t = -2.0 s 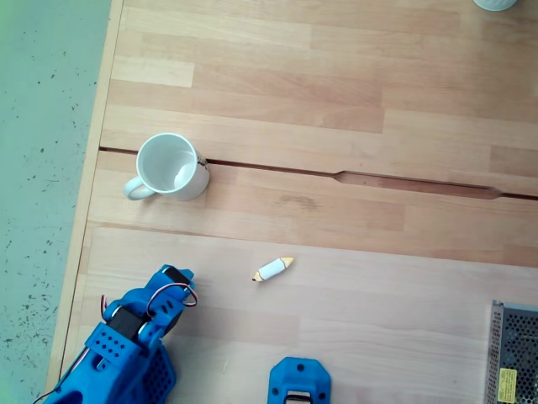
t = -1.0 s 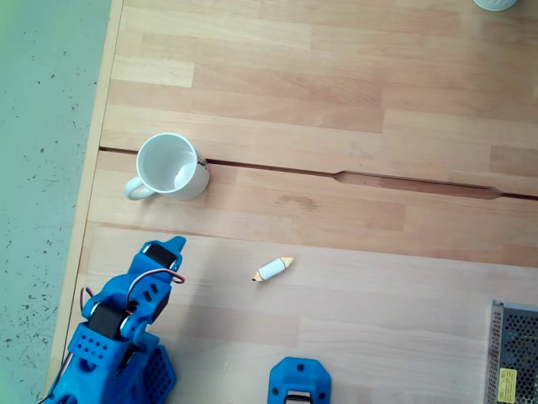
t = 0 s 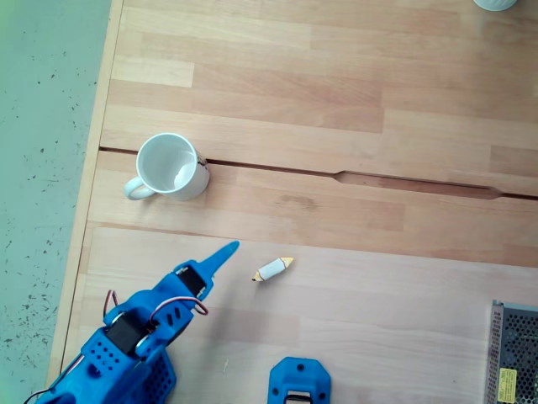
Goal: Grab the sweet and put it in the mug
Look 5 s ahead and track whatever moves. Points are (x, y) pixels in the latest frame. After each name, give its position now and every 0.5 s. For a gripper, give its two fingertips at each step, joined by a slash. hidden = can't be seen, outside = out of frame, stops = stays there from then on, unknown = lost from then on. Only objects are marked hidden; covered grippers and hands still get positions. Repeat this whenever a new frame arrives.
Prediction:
blue robot gripper: (212, 276)/(238, 242) (210, 274)/(245, 256) (214, 272)/(252, 266) (227, 273)/(258, 282) (238, 274)/(265, 287) (232, 278)/(258, 296) (242, 295)/(265, 320) (251, 283)/(276, 314) (255, 275)/(280, 311) (257, 272)/(281, 311) (257, 271)/(280, 311)

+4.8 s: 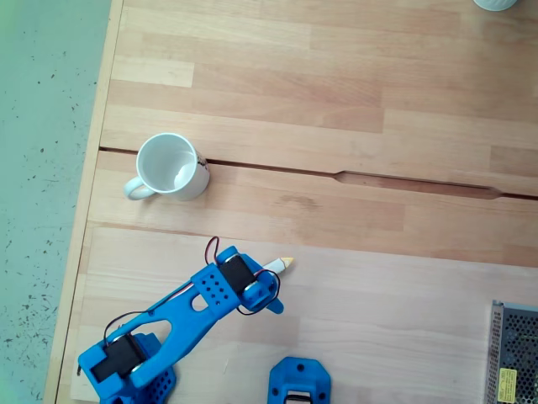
blue robot gripper: (257, 272)/(282, 311) (256, 270)/(279, 312) (257, 269)/(280, 312) (263, 264)/(289, 305) (268, 260)/(296, 300) (274, 257)/(302, 296) (277, 256)/(305, 294) (272, 258)/(298, 296) (261, 245)/(292, 283) (258, 245)/(289, 286) (257, 245)/(288, 286)

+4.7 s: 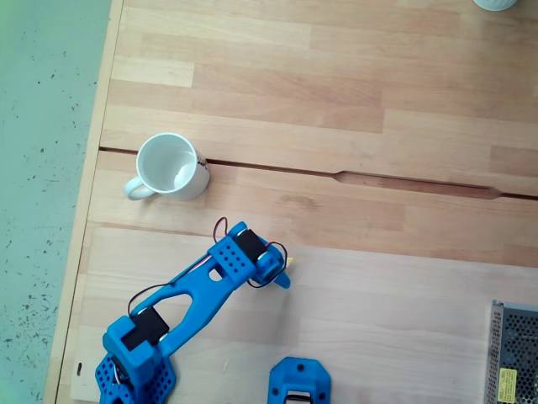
white and yellow wrapped sweet: (273, 269) (273, 269) (266, 261) (266, 247) (266, 241) (266, 241) (267, 232) stops
blue robot gripper: (257, 245)/(288, 286) (257, 245)/(288, 286) (257, 245)/(271, 268) (257, 245)/(265, 256) (256, 244)/(262, 252) (256, 244)/(262, 252) (258, 241)/(263, 249) (254, 244)/(272, 270) (250, 247)/(280, 287) (257, 240)/(289, 278) (254, 231)/(288, 277)

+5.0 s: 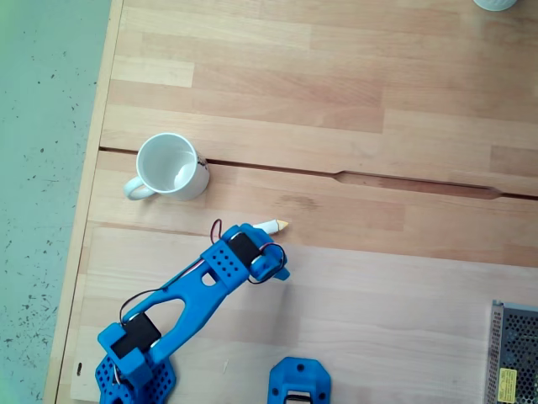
blue robot gripper: (254, 231)/(288, 277) (251, 226)/(284, 269) (245, 214)/(277, 251) (240, 207)/(273, 243) (237, 197)/(273, 231) (241, 207)/(274, 244) (241, 209)/(273, 246) (245, 208)/(275, 243) (247, 208)/(277, 241) (247, 208)/(277, 241) (249, 208)/(273, 234)

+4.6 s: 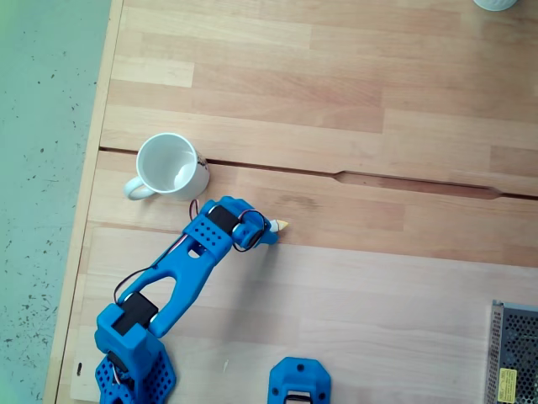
white and yellow wrapped sweet: (267, 228) (265, 221) (262, 214) (263, 204) (262, 192) (228, 167) (200, 153) (175, 145) (150, 138) (173, 171) (174, 169)
blue robot gripper: (247, 208)/(277, 241) (249, 209)/(272, 233) (251, 209)/(267, 225) (252, 206)/(265, 218) (250, 197)/(261, 210) (215, 174)/(228, 183) (188, 162)/(202, 167) (165, 156)/(179, 160) (142, 151)/(156, 153) (144, 150)/(172, 154) (143, 155)/(174, 160)

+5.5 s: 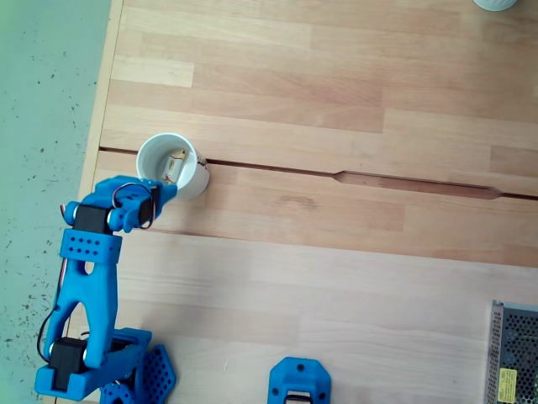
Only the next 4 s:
blue robot gripper: (141, 181)/(176, 189) (137, 213)/(171, 227) (145, 240)/(173, 245) (148, 251)/(176, 256) (151, 262)/(179, 268) stops

